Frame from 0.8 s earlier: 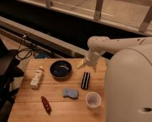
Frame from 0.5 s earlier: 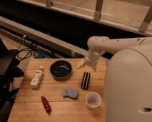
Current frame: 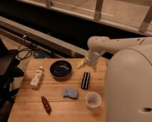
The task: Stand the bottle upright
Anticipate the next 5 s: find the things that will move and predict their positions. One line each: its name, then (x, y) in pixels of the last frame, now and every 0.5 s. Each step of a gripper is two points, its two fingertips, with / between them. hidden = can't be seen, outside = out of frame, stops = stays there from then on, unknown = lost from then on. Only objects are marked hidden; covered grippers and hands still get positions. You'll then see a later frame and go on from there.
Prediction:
robot's right gripper: (79, 70)/(94, 72) (79, 70)/(94, 72) (79, 70)/(94, 72) (76, 69)/(91, 71) (72, 68)/(88, 69) (70, 67)/(86, 68) (68, 66)/(84, 67) (65, 65)/(81, 66) (63, 64)/(79, 65) (59, 63)/(75, 64) (55, 61)/(71, 62)

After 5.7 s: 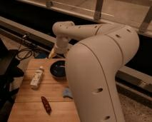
robot's right gripper: (52, 60)/(68, 60) (45, 64)/(62, 64) (32, 67)/(48, 67) (31, 68)/(47, 66) (30, 68)/(46, 66) (29, 68)/(46, 66) (33, 67)/(48, 65) (32, 67)/(47, 66) (30, 68)/(45, 66) (30, 69)/(44, 67) (29, 70)/(44, 67)

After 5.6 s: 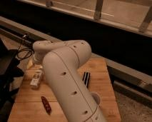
robot's right gripper: (29, 70)/(44, 68) (30, 70)/(44, 68) (33, 71)/(47, 68) (33, 71)/(47, 69) (35, 70)/(49, 69) (32, 70)/(46, 69) (32, 72)/(42, 70) (36, 70)/(39, 70) (35, 68)/(40, 67) (29, 69)/(42, 67) (28, 72)/(42, 69)

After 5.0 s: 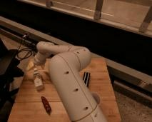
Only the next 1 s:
robot's right gripper: (28, 72)/(42, 69) (25, 75)/(39, 72) (27, 78)/(34, 77)

